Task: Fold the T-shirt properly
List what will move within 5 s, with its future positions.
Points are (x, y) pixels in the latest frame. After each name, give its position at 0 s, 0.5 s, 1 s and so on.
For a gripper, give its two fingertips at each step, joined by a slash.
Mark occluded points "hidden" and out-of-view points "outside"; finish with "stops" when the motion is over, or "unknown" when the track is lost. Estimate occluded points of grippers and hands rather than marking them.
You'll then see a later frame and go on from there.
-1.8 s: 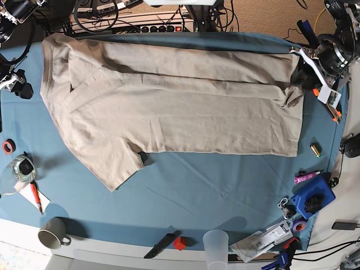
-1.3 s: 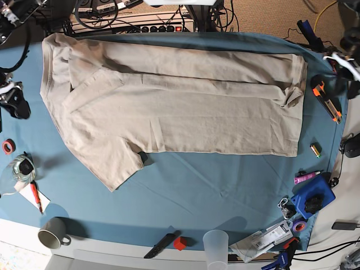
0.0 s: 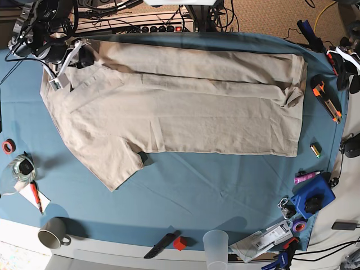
robot's left gripper: (350, 93)/(339, 90) (350, 94)/(340, 91) (351, 95)/(340, 92) (311, 120)/(299, 116) (292, 118)/(281, 112) (294, 118)/(283, 112) (287, 116)/(275, 111) stops
robot's right gripper: (93, 56)/(87, 58) (67, 61)/(67, 62) (58, 64)/(58, 64) (51, 96)/(49, 97) (53, 133)/(51, 133) (65, 145)/(54, 147) (73, 150)/(63, 150) (75, 131)/(72, 131) (83, 125)/(82, 126) (83, 104)/(82, 105) (86, 102)/(79, 105)

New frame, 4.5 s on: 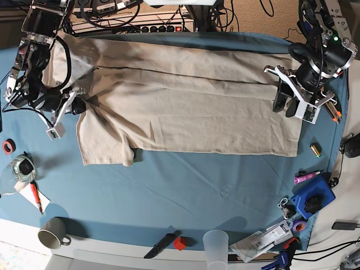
beige T-shirt: (166, 100) (166, 100) (166, 100) (166, 100) (166, 100) (166, 100) (165, 100) (164, 101) (163, 101) (161, 97) (163, 82)
robot's left gripper: (285, 116)/(274, 112) (285, 116)/(274, 111) (287, 116)/(276, 111) (287, 117)/(276, 112) (291, 139)/(281, 137) (293, 155)/(284, 155) (279, 151)/(279, 151) (277, 148)/(276, 148) (286, 157)/(285, 157) (295, 132)/(295, 132) (306, 115)/(305, 115)
robot's right gripper: (83, 104)/(82, 105) (86, 102)/(79, 105) (67, 138)/(58, 139) (87, 143)/(80, 142) (103, 144)/(96, 144) (103, 144)/(96, 143) (100, 140)/(100, 140) (80, 158)/(80, 158) (82, 162)/(81, 162) (74, 157)/(73, 157) (73, 126)/(72, 126)

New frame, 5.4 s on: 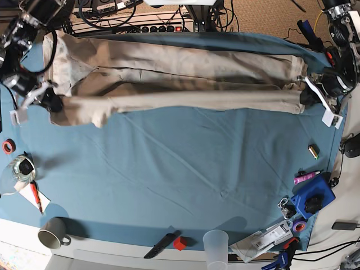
beige T-shirt: (164, 77) (163, 75) (163, 73) (162, 72) (161, 72) (161, 72) (160, 72) (149, 72) (134, 72) (129, 72) (129, 72)
robot's left gripper: (302, 105)/(301, 105) (301, 97)/(300, 97) (300, 96)/(300, 96) (306, 101)/(292, 96) (297, 85)/(285, 83) (275, 85)/(271, 85) (288, 98)/(286, 97) (239, 80)/(236, 78) (186, 84)/(184, 81) (160, 87)/(153, 77) (162, 95)/(158, 89)
robot's right gripper: (63, 106)/(62, 106) (55, 76)/(54, 76) (65, 68)/(64, 68) (69, 66)/(62, 68) stops

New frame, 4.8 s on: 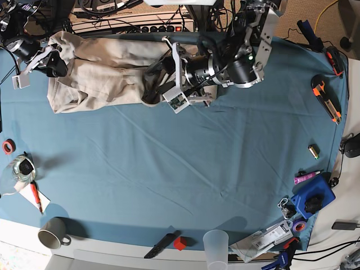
beige T-shirt: (129, 72) (129, 72) (129, 72) (129, 72) (129, 72) (129, 73) (129, 73) (130, 73) (133, 73) (124, 78) (96, 89)
robot's left gripper: (158, 90)/(147, 74) (188, 99)/(187, 98) (154, 55)/(154, 55) (153, 67)/(152, 67) (188, 77)/(187, 77) (189, 73)/(189, 73) (181, 79)/(180, 79) (181, 73)/(180, 73) (182, 76)/(181, 76) (182, 75)/(181, 75) (182, 71)/(182, 71)
robot's right gripper: (67, 68)/(61, 70) (67, 68)/(61, 69) (67, 68)/(61, 69) (67, 68)/(61, 69) (67, 71)/(61, 72) (55, 76)/(48, 77) (42, 68)/(31, 70) (63, 69)/(55, 68) (83, 71)/(77, 70) (104, 71)/(103, 71) (58, 99)/(57, 99)

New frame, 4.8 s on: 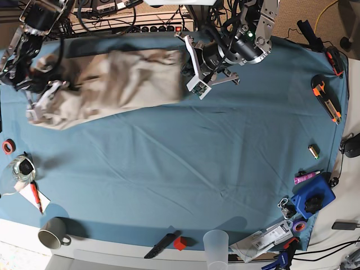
beige T-shirt: (106, 86) (82, 93) (88, 91) (110, 83) (114, 90) (120, 87) (125, 82) (125, 81) (123, 80) (120, 79) (112, 85)
robot's left gripper: (182, 75)/(181, 74) (181, 62)/(181, 61) (196, 53)/(196, 52) (196, 50)/(195, 49) (195, 50)/(194, 50) (192, 46)/(191, 45) (191, 45)/(191, 45) (191, 45)/(191, 45) (191, 47)/(190, 46) (212, 69)/(212, 69) (277, 95)/(277, 95)
robot's right gripper: (77, 88)/(76, 88) (50, 102)/(48, 102) (70, 91)/(69, 92) (110, 74)/(109, 75) (119, 81)/(113, 88) (128, 80)/(122, 87) (111, 98)/(104, 105) (108, 67)/(102, 71) (105, 100)/(99, 105) (101, 105)/(100, 105) (71, 110)/(71, 110)

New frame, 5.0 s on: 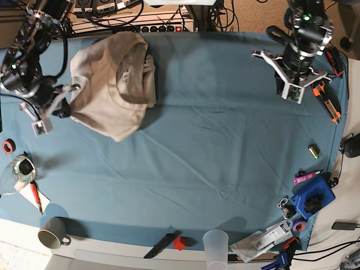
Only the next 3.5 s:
robot's left gripper: (277, 95)/(277, 95) (296, 90)/(296, 90) (294, 86)/(293, 86) (294, 60)/(293, 60) (290, 19)/(289, 19) outside outside (270, 0)/(270, 0)
robot's right gripper: (71, 110)/(71, 110) (65, 111)/(65, 112) (73, 111)/(66, 113) (43, 77)/(43, 77) (62, 23)/(61, 23) outside outside (113, 3)/(113, 3)

